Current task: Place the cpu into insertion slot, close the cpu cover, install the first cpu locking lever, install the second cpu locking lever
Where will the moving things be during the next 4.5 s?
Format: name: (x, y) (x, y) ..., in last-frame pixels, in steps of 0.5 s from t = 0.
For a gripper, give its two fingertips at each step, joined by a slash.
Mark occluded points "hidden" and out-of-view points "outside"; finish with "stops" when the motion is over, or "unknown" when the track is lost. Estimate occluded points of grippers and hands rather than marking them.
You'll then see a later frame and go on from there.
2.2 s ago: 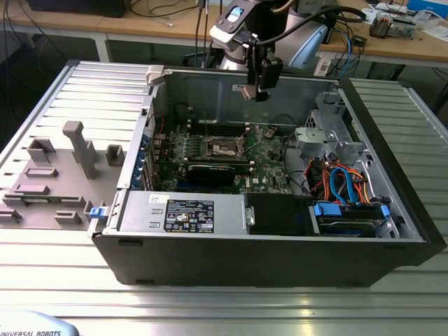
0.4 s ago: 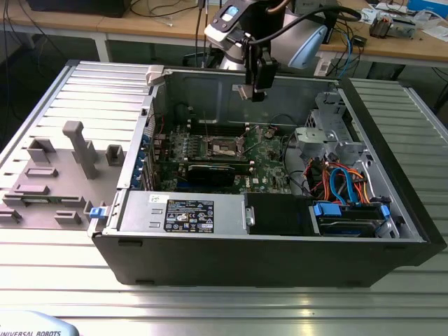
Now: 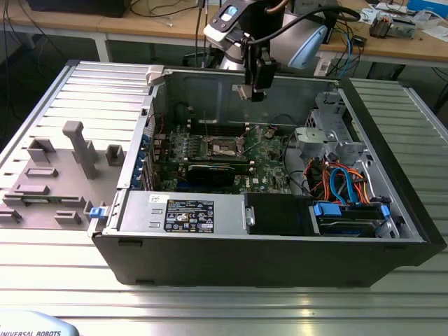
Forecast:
silver square cpu: (251, 92) (250, 92) (250, 93) (249, 94) (249, 95) (249, 95) (249, 95) (247, 96) (246, 98) (244, 100)
gripper: (255, 100)/(250, 87) (255, 101)/(250, 87) (255, 102)/(249, 88) (254, 103)/(248, 89) (253, 103)/(248, 90) (253, 104)/(248, 91) (253, 104)/(248, 91) (252, 105)/(247, 92) (250, 106)/(245, 93) (249, 109)/(245, 95)

